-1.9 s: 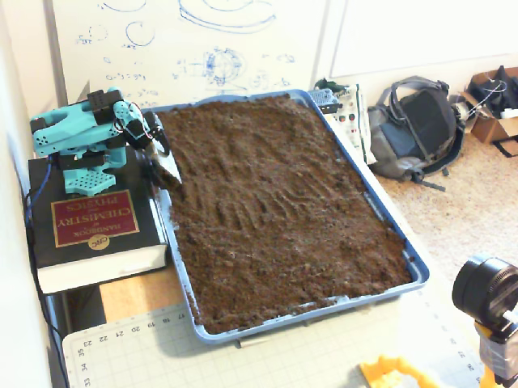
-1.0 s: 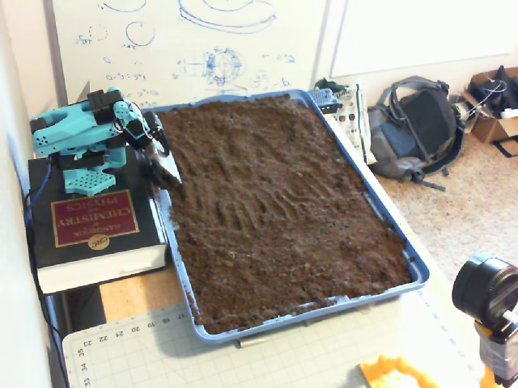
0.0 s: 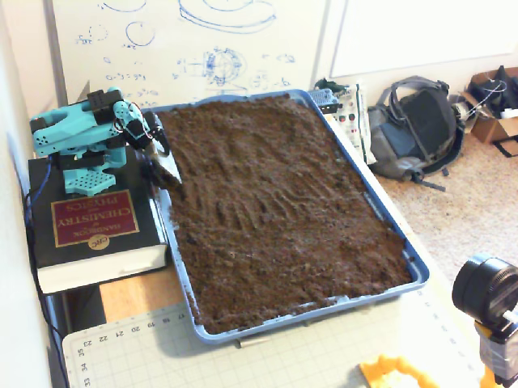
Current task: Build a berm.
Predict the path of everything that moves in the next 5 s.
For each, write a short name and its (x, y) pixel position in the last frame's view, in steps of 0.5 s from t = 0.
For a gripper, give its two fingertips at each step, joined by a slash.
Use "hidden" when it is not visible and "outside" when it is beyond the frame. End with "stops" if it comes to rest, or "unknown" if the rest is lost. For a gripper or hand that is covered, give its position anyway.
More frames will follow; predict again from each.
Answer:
gripper with scoop blade: (180, 183)/(180, 183) (180, 183)/(180, 183) (179, 179)/(179, 179) (165, 184)/(165, 184) (161, 184)/(161, 184) (171, 183)/(171, 183) (177, 185)/(177, 185) (179, 187)/(179, 187) (180, 189)/(180, 189) (184, 189)/(184, 189) (206, 179)/(206, 179)

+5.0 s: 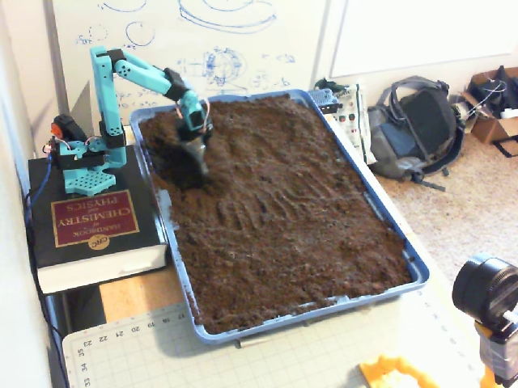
gripper with scoop blade: (206, 179)/(206, 179) (204, 171)/(204, 171) (198, 163)/(198, 163) (187, 156)/(187, 156) (183, 157)/(183, 157) (170, 155)/(170, 155) (165, 154)/(165, 154) (166, 157)/(166, 157) (166, 159)/(166, 159) (169, 160)/(169, 160) (174, 160)/(174, 160)

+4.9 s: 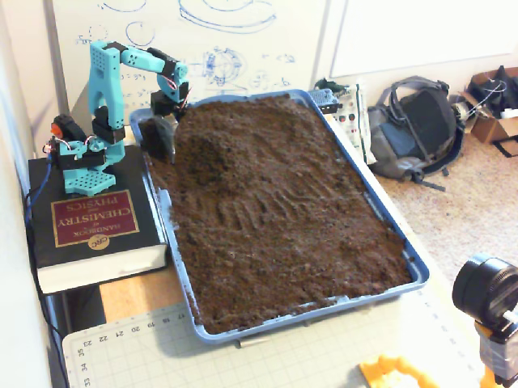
gripper with scoop blade: (172, 161)/(172, 161) (180, 159)/(180, 159) (189, 157)/(189, 157) (195, 161)/(195, 161) (206, 158)/(206, 158) (215, 161)/(215, 161) (200, 169)/(200, 169) (185, 178)/(185, 178) (184, 189)/(184, 189) (185, 200)/(185, 200) (181, 206)/(181, 206)

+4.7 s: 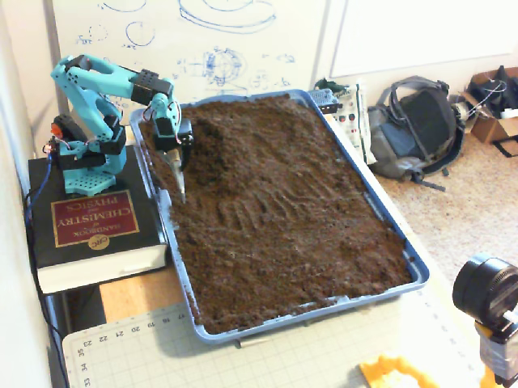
gripper with scoop blade: (183, 203)/(183, 203) (180, 207)/(180, 207) (177, 212)/(177, 212) (174, 217)/(174, 217) (186, 220)/(186, 220) (194, 225)/(194, 225) (200, 224)/(200, 224) (206, 221)/(206, 221) (203, 223)/(203, 223) (204, 223)/(204, 223) (210, 218)/(210, 218)

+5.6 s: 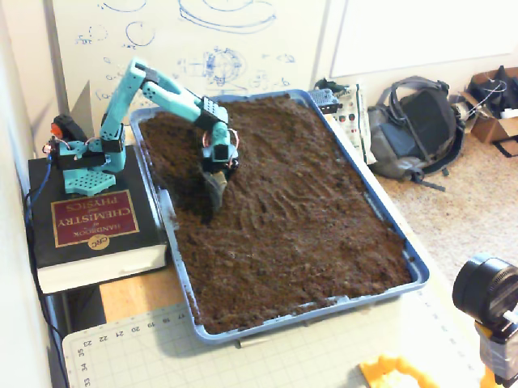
gripper with scoop blade: (217, 212)/(217, 212) (222, 212)/(222, 212) (225, 212)/(225, 212) (244, 200)/(244, 200) (272, 182)/(272, 182) (278, 175)/(278, 175) (310, 166)/(310, 166) (318, 182)/(318, 182) (316, 185)/(316, 185) (319, 187)/(319, 187) (311, 187)/(311, 187)

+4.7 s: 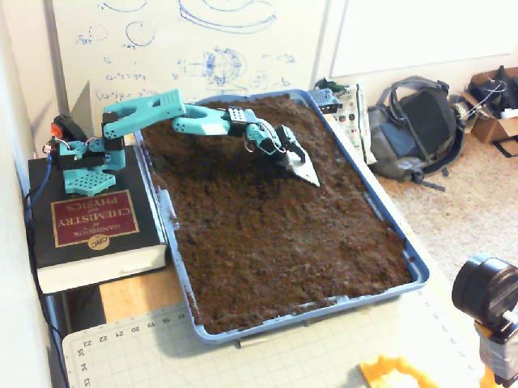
gripper with scoop blade: (320, 187)/(320, 187) (305, 187)/(305, 187) (303, 187)/(303, 187) (302, 188)/(302, 188) (296, 189)/(296, 189) (271, 196)/(271, 196) (254, 197)/(254, 197) (268, 185)/(268, 185) (289, 169)/(289, 169) (296, 159)/(296, 159) (294, 158)/(294, 158)

